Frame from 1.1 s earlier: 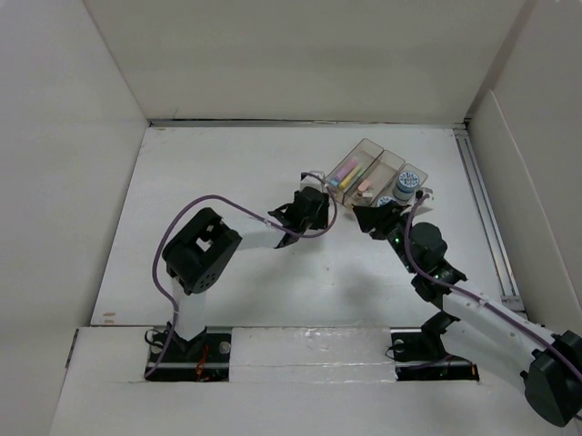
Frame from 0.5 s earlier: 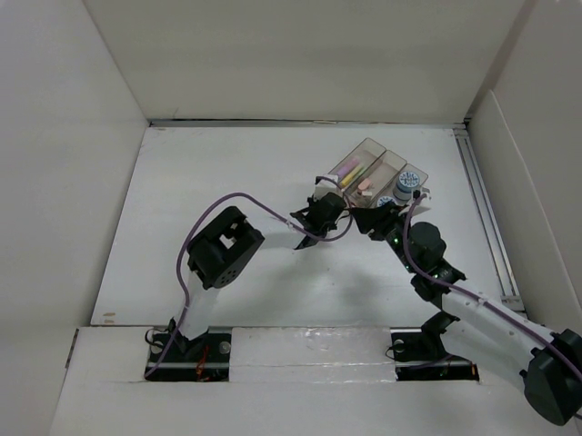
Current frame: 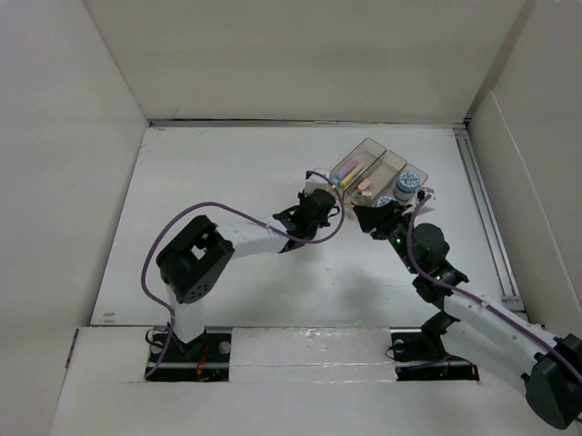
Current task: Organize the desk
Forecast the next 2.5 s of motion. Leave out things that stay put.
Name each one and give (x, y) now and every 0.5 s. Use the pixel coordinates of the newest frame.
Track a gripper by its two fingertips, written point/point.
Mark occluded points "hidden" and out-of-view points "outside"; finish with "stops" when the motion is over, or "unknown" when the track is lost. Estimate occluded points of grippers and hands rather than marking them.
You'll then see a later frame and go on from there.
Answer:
robot's left gripper: (318, 208)/(323, 209) (353, 168)/(358, 170) (348, 164)/(352, 165) (346, 170)/(356, 173) (327, 162)/(351, 168) (271, 194)/(296, 196)

